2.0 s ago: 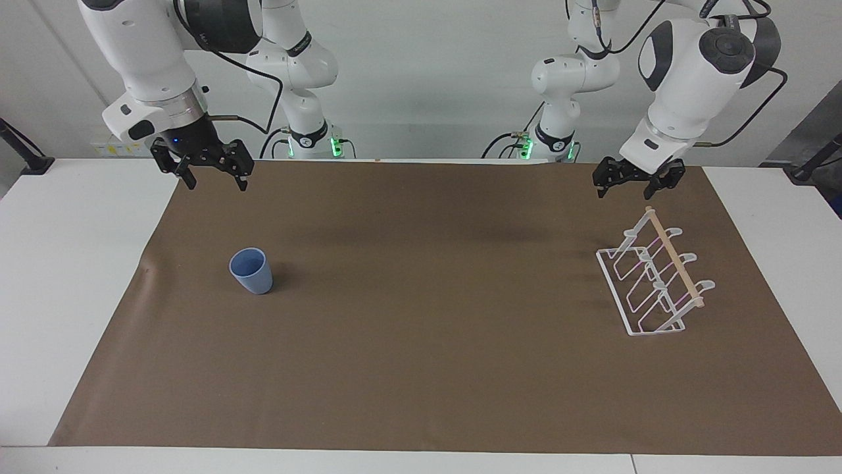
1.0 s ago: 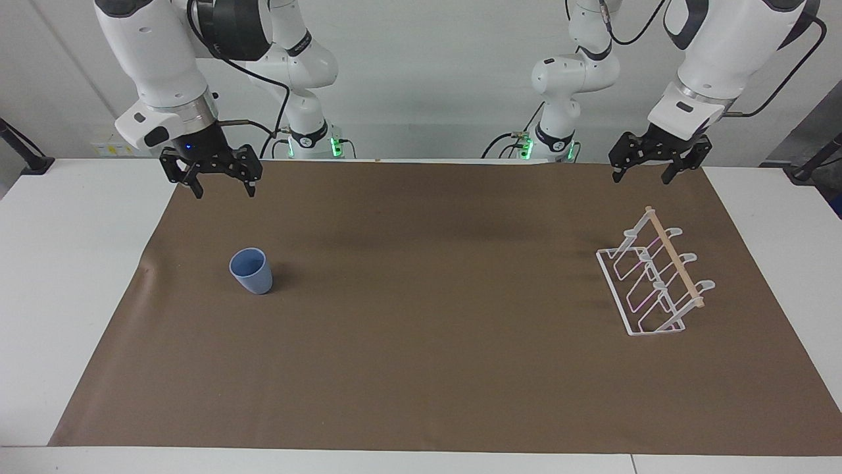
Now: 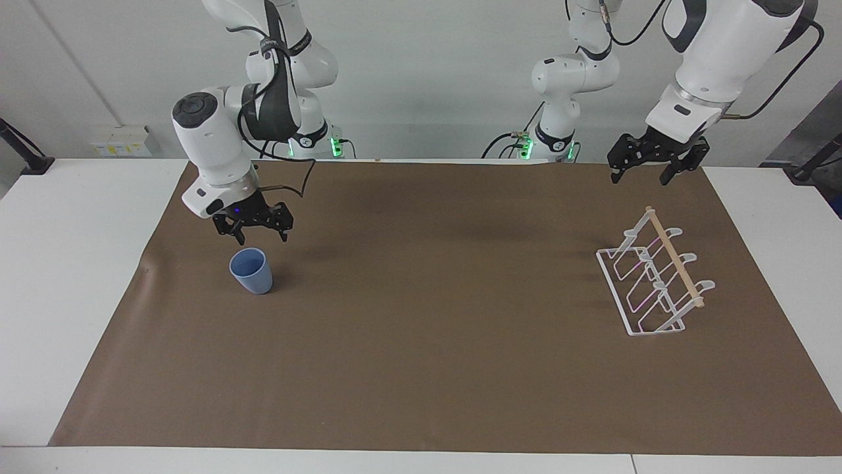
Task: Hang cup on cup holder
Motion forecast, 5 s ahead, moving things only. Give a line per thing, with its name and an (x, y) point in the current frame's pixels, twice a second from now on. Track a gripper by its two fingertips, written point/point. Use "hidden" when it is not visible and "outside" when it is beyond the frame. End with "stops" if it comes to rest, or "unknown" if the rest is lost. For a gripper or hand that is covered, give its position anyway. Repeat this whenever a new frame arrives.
blue cup: (251, 270) (251, 270) (251, 270) (253, 270) (253, 270) (252, 269) (260, 271) (314, 271) (387, 260) (432, 241) (456, 228)
robot's left gripper: (617, 180)/(662, 181) (617, 181)/(662, 182) (616, 182)/(661, 183) (615, 182)/(660, 183) (613, 182)/(657, 183) (609, 184)/(652, 185) (610, 185)/(652, 187) (608, 188)/(650, 188) (589, 198)/(615, 186) (572, 220)/(574, 203) (535, 227)/(542, 215)
robot's right gripper: (245, 243)/(284, 240) (252, 253)/(289, 250) (256, 259)/(292, 257) (256, 261)/(286, 260) (268, 265)/(270, 265) (270, 266)/(272, 266) (291, 267)/(293, 267) (344, 264)/(346, 263) (407, 244)/(408, 243) (448, 222)/(448, 220) (490, 189)/(491, 187)

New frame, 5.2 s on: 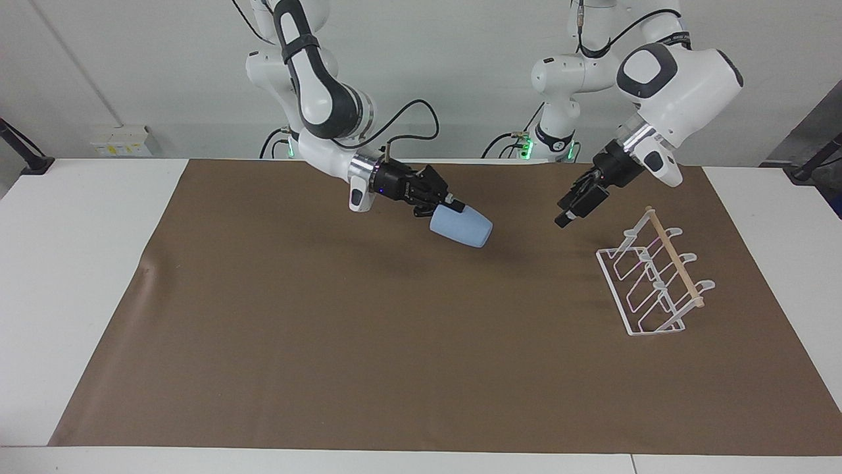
blue cup: (460, 225) (509, 187) (508, 188) (506, 190) (505, 192) (504, 192) (508, 193) (517, 196) (548, 209) (562, 216) (645, 252)
robot's left gripper: (529, 224)/(538, 212) (519, 214)/(530, 202) (522, 204)/(533, 193) (519, 204)/(530, 193) (511, 204)/(521, 195) (511, 204)/(520, 195) (514, 205)/(523, 196) (524, 209)/(532, 199) (555, 221)/(565, 211) (609, 247)/(626, 236) (678, 275)/(700, 262)
robot's right gripper: (499, 184)/(500, 182) (512, 173)/(512, 171) (511, 173)/(512, 171) (509, 176)/(510, 174) (508, 176)/(509, 175) (508, 177)/(509, 175) (507, 179)/(508, 175) (492, 193)/(504, 166) (476, 204)/(496, 171) (425, 236)/(455, 202) (371, 249)/(405, 214)

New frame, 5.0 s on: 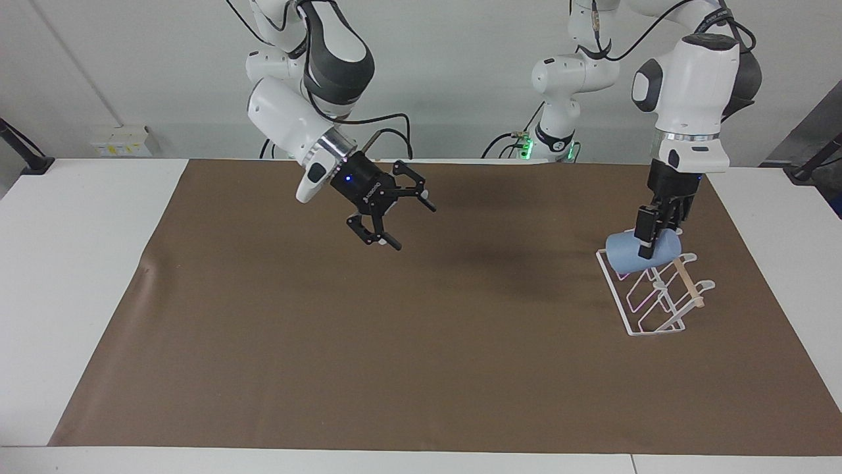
blue cup: (643, 250) (687, 284) (685, 287) (678, 284) (659, 294) (650, 298) stops
robot's left gripper: (676, 273)/(699, 260) (687, 292)/(714, 277) (684, 293)/(711, 279) (675, 291)/(703, 277) (669, 287)/(705, 269) (657, 286)/(692, 268) (628, 247)/(667, 233) (631, 207)/(678, 201) (646, 180)/(692, 182) (639, 180)/(685, 183) (634, 179)/(681, 182)
robot's right gripper: (373, 250)/(407, 215) (332, 242)/(372, 214) (256, 236)/(300, 225) (227, 222)/(272, 224) (218, 211)/(263, 217) (199, 211)/(245, 213) (194, 211)/(239, 213) (196, 212)/(241, 213) (197, 212)/(243, 213) (197, 212)/(242, 213) (189, 210)/(233, 214)

